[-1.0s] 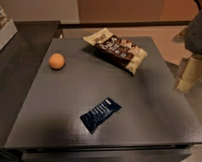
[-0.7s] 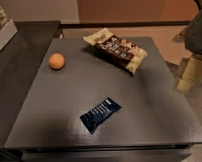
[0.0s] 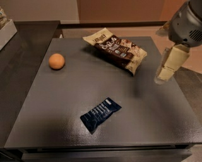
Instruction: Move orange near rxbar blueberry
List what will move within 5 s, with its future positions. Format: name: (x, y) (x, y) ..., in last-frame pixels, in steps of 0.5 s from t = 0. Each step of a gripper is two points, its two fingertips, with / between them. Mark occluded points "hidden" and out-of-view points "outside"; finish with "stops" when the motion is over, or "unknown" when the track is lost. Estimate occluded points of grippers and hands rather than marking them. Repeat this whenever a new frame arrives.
robot gripper: (159, 82)/(158, 33) (137, 72)/(140, 28) (116, 66)/(121, 25) (97, 65)/(102, 26) (83, 65)/(88, 28) (72, 66)/(77, 31) (65, 69)/(69, 35) (61, 71)/(66, 39) (58, 72)/(62, 40) (55, 73)/(60, 42) (55, 71)/(58, 50)

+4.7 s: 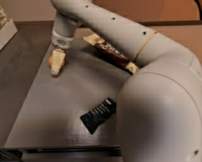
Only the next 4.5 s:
orange: (57, 61) (57, 63) (62, 63) (71, 63) (79, 64) (87, 72) (95, 80) (98, 86) (100, 88) (101, 88)
robot gripper: (55, 73)/(59, 42) (55, 70)/(58, 53) (61, 69)/(63, 57) (70, 70)/(72, 57) (78, 71)/(80, 58) (87, 79)/(88, 65) (95, 88)/(96, 73) (99, 94)/(99, 78) (100, 96)/(101, 80) (101, 96)/(101, 81)

